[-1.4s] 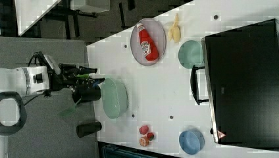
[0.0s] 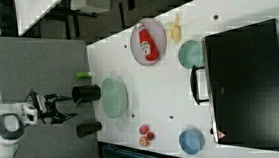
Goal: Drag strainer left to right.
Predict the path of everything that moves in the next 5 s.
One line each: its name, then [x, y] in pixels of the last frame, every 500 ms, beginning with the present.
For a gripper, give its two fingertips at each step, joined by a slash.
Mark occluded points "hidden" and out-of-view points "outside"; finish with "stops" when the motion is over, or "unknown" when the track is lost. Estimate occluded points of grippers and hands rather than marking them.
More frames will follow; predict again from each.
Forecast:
green oval strainer: [115, 98] [116, 98] [117, 98] [118, 98] [120, 96] [121, 94] [130, 92] [140, 92] [149, 92] [154, 92] [160, 91]
black robot gripper: [72, 99]/[78, 114] [91, 96]/[95, 111] [110, 94]/[112, 108] [129, 91]/[130, 105] [128, 90]/[129, 104] [126, 88]/[127, 103] [134, 85]/[135, 101] [144, 84]/[147, 101] [153, 84]/[156, 101] [156, 86]/[160, 102] [160, 87]/[164, 104]

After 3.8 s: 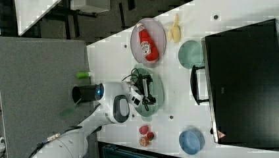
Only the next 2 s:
green oval strainer: [147, 92] [153, 92] [158, 92] [164, 91] [164, 91]
black robot gripper: [152, 84]/[155, 100] [155, 85]/[159, 102] [159, 86]/[163, 103] [162, 88]/[167, 105] [113, 92]/[131, 108]

